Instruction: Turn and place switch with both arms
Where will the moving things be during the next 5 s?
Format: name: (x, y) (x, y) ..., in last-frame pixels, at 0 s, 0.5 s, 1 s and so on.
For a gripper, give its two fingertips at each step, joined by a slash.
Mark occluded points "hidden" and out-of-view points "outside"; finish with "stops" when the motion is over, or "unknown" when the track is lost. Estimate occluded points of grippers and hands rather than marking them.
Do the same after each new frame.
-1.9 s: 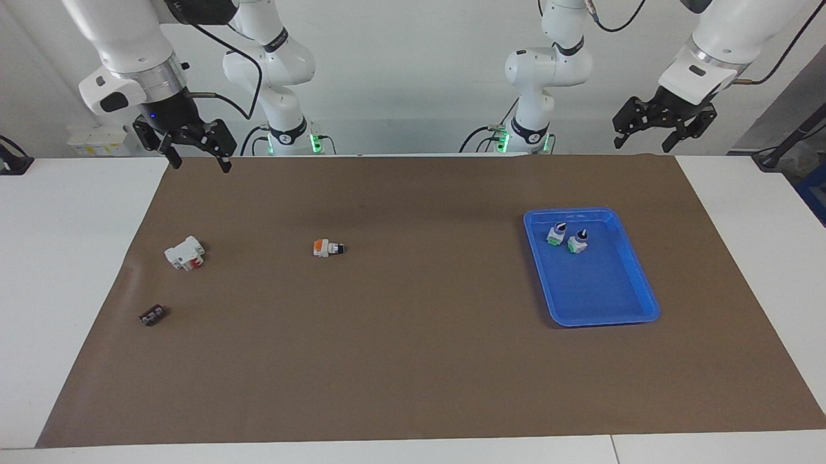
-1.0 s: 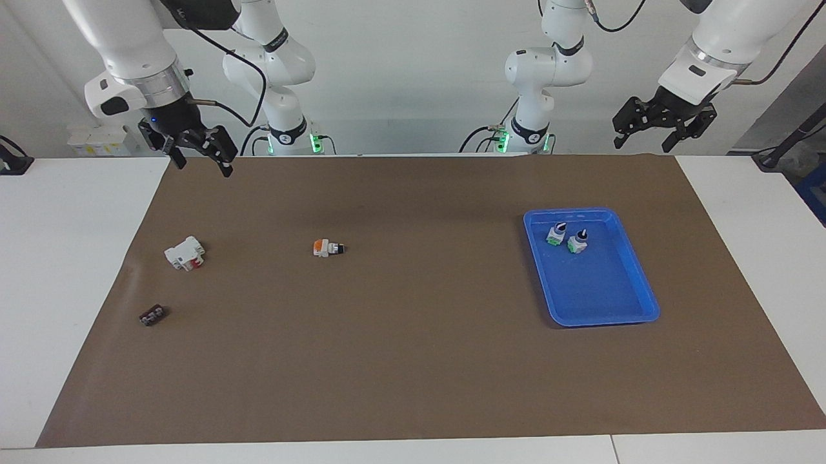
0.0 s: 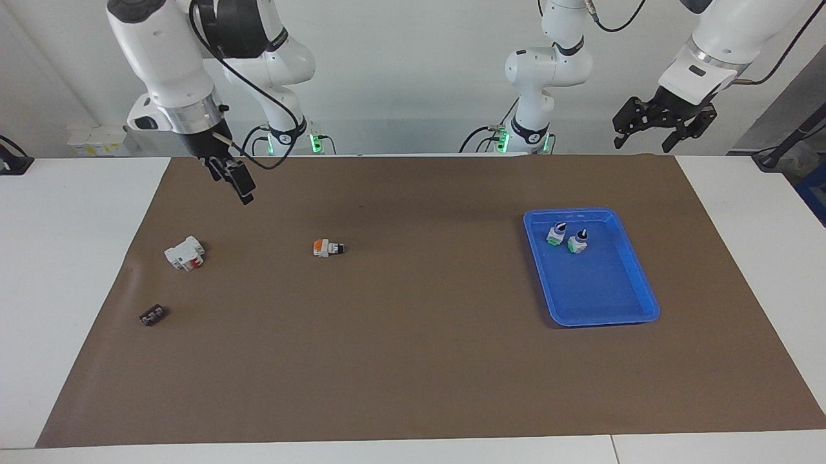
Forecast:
small white switch with black knob: (328, 247) (328, 247) (328, 247) (328, 247) (331, 244) (343, 229) (355, 215) (388, 189) (434, 178) (481, 172) (487, 171)
robot's left gripper: (620, 145)/(665, 148) (620, 145)/(665, 148) (620, 145)/(665, 148) (620, 145)/(665, 148) (620, 145)/(665, 148) (618, 145)/(663, 148) (593, 141)/(633, 148) (563, 151)/(592, 157) (523, 157)/(543, 158) (493, 148)/(508, 149) (497, 161)/(508, 158)
robot's right gripper: (244, 199)/(264, 223) (307, 230)/(313, 259) (324, 237)/(323, 265) (326, 233)/(325, 261) (326, 243)/(325, 256) (326, 242)/(326, 254) (348, 214)/(349, 228) (391, 180)/(392, 194) (449, 173)/(449, 186) (480, 168)/(481, 180) (484, 167)/(486, 179)

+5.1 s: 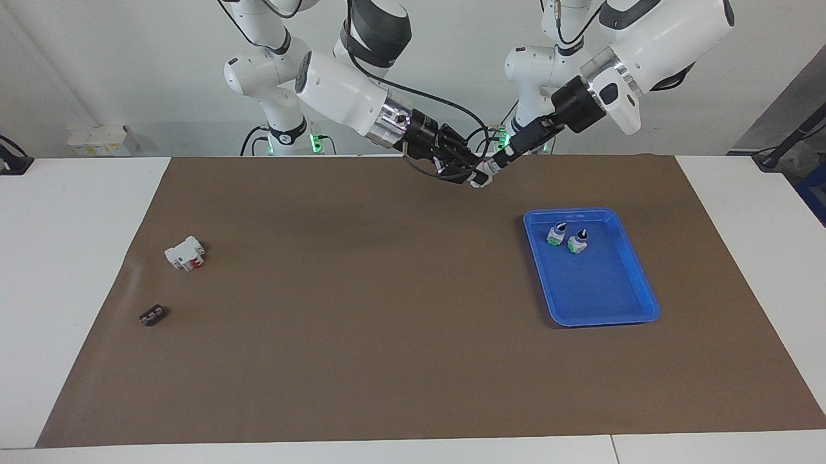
small white switch with black knob: (487, 171) (487, 171) (487, 171) (487, 171) (487, 173) (488, 174) (489, 174) (490, 171) (490, 171) (491, 172) (506, 179)

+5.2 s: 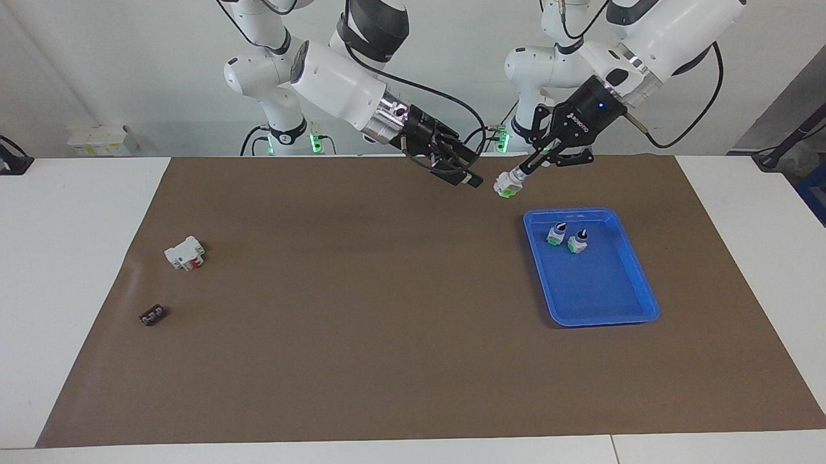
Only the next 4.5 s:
small white switch with black knob: (511, 182) (529, 207) (547, 232) (565, 257) stops
robot's left gripper: (521, 165)/(525, 169) (546, 186)/(550, 189) (566, 224)/(570, 226) (571, 250)/(575, 251) (568, 251)/(577, 255) (563, 218)/(599, 232) (593, 190)/(635, 197) (629, 161)/(677, 166) (640, 149)/(687, 152) (640, 150)/(687, 151)
robot's right gripper: (479, 163)/(483, 182) (444, 156)/(458, 171) (398, 186)/(423, 190) (335, 206)/(367, 207) (271, 197)/(312, 197) (173, 171)/(220, 175) (159, 170)/(204, 176) stops

